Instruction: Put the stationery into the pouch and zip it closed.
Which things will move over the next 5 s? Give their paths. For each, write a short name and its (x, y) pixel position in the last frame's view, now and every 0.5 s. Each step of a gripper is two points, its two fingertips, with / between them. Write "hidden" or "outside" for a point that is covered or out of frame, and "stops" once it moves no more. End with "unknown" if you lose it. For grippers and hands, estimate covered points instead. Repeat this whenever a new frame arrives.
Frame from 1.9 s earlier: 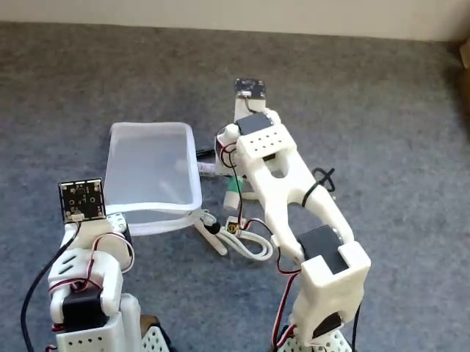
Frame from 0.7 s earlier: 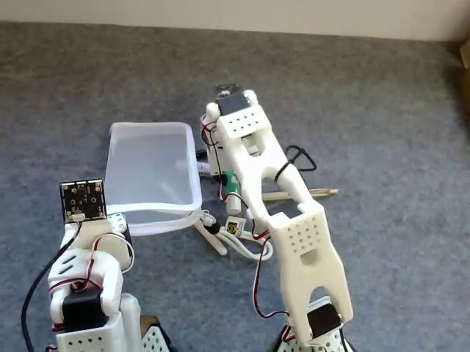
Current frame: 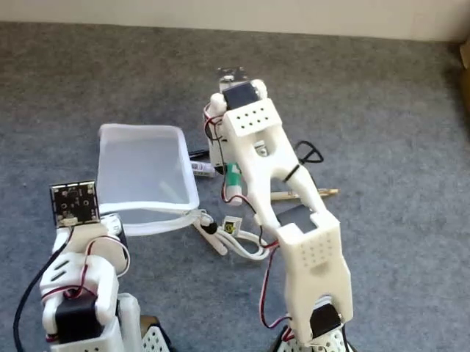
translucent white zipper pouch: (146, 180) (137, 173) (137, 178) (144, 166) (125, 150) (125, 151) (125, 153) stops
green and white glue stick: (234, 183) (238, 180) (238, 180) (238, 180) (239, 176) (205, 151) (172, 125) (144, 120) (115, 146) (106, 146) (113, 135)
left gripper: (108, 222)/(115, 224) (95, 212)/(103, 214) (88, 193)/(95, 196) (88, 169)/(95, 172) (73, 158)/(79, 160) (73, 159)/(79, 162) (73, 161)/(79, 164) stops
right gripper: (225, 173)/(242, 172) (229, 170)/(247, 169) (229, 170)/(247, 169) (229, 170)/(247, 169) (228, 159)/(248, 158) (193, 144)/(215, 139) (157, 128)/(183, 120) (128, 126)/(156, 114) (99, 151)/(123, 131) (91, 151)/(112, 130) (99, 141)/(121, 122)

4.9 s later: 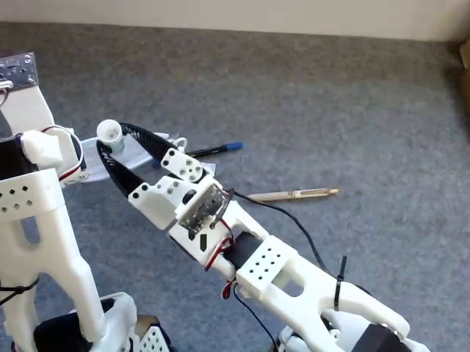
green and white glue stick: (112, 136) (117, 131) (121, 133) (120, 158) (110, 162) stops
right gripper: (98, 142)/(120, 124) (103, 136)/(124, 117) (104, 135)/(124, 112) (94, 155)/(110, 133) (94, 155)/(110, 132) (140, 115)/(158, 96) (176, 79)/(196, 66) (220, 72)/(240, 70) (251, 107)/(270, 109) (262, 117)/(281, 125) (274, 144)/(292, 152)

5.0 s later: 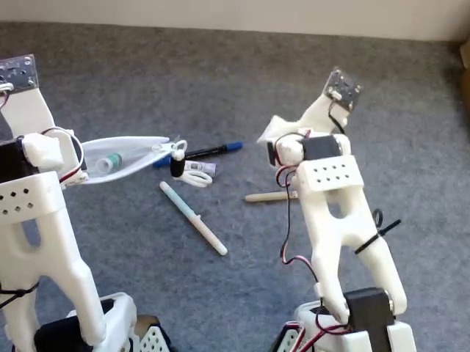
beige pen: (291, 195) (291, 195) (291, 195) (291, 195) (291, 195) (291, 195) (291, 195) (291, 195) (291, 195) (292, 205) (299, 205)
right gripper: (274, 144)/(292, 152) (279, 155)/(296, 164) (281, 162)/(298, 173) (294, 166)/(310, 180) (305, 172)/(320, 185) (313, 180)/(328, 194) (315, 188)/(330, 201) (315, 186)/(328, 202) (315, 188)/(323, 200) (314, 190)/(322, 201) (316, 185)/(325, 193)

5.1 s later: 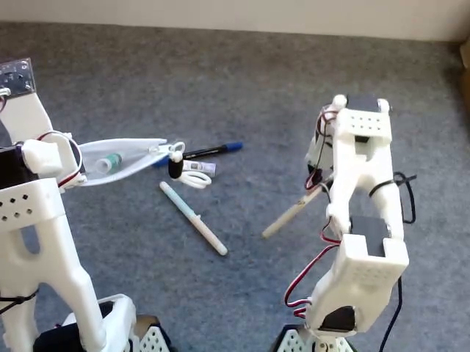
beige pen: (301, 204) (295, 203) (280, 190) (274, 186) (242, 200) (223, 211) (218, 196) (209, 175) (192, 139) (181, 98) (164, 119)
right gripper: (316, 183)/(326, 191) (313, 177)/(323, 185) (296, 158)/(308, 165) (289, 149)/(302, 155) (249, 163)/(262, 166) (219, 173)/(233, 174) (216, 153)/(232, 152) (210, 136)/(227, 135) (200, 103)/(218, 102) (192, 67)/(213, 64) (171, 98)/(189, 93)

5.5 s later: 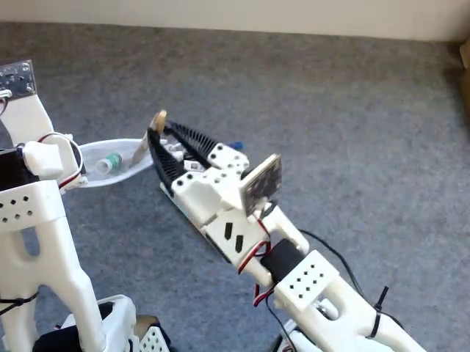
translucent white zipper pouch: (122, 162) (122, 162) (122, 163) (112, 159) (102, 155) (96, 157) (91, 158) (84, 157) (79, 156) stops
green and white glue stick: (108, 164) (108, 164) (108, 164) (100, 162) (92, 160) (84, 161) (75, 162) (66, 163) (60, 164) stops
beige pen: (147, 140) (137, 153) (128, 165) (116, 162) (104, 159) (95, 161) (88, 162) (81, 161) (75, 161) stops
left gripper: (71, 171)/(78, 173) (71, 171)/(78, 173) (71, 171)/(78, 173) (63, 171)/(70, 173) (55, 170)/(61, 172) (51, 173)/(57, 175) (47, 176)/(53, 178) (41, 177)/(48, 179) stops
right gripper: (149, 130)/(165, 122) (140, 144)/(161, 126) (130, 158)/(156, 130) (150, 166)/(177, 139) (170, 173)/(198, 148) (181, 190)/(208, 167) (183, 205)/(208, 185) (184, 214)/(208, 197) (185, 223)/(207, 207) (188, 224)/(205, 210) (194, 222)/(203, 214)

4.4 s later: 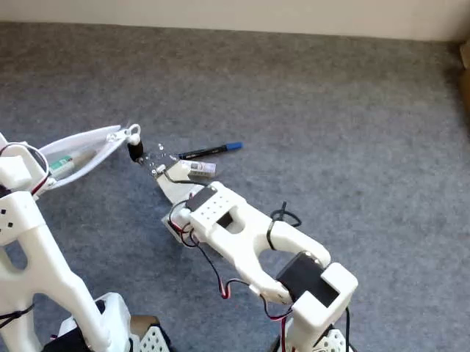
translucent white zipper pouch: (80, 156) (80, 155) (80, 155) (81, 154) (87, 152) (93, 151) (94, 152) (94, 154) (94, 154) stops
beige pen: (76, 161) (76, 161) (76, 161) (76, 160) (80, 159) (85, 156) stops
light blue and white pen: hidden (196, 217) (203, 227) (206, 231) (196, 211) (186, 195) (178, 193) (167, 179) (157, 152) (140, 120) (119, 107)
left gripper: (39, 179)/(46, 180) (39, 178)/(46, 180) (39, 178)/(46, 180) (40, 178)/(46, 179) (45, 175)/(52, 176) (52, 173)/(59, 175) (53, 175)/(60, 176) (54, 176)/(61, 177) stops
right gripper: (187, 225)/(206, 210) (193, 221)/(203, 213) (196, 226)/(206, 218) (196, 226)/(207, 219) (190, 213)/(201, 205) (182, 202)/(194, 193) (172, 199)/(185, 189) (158, 182)/(172, 172) (146, 153)/(162, 143) (128, 124)/(146, 115) (108, 111)/(126, 103)

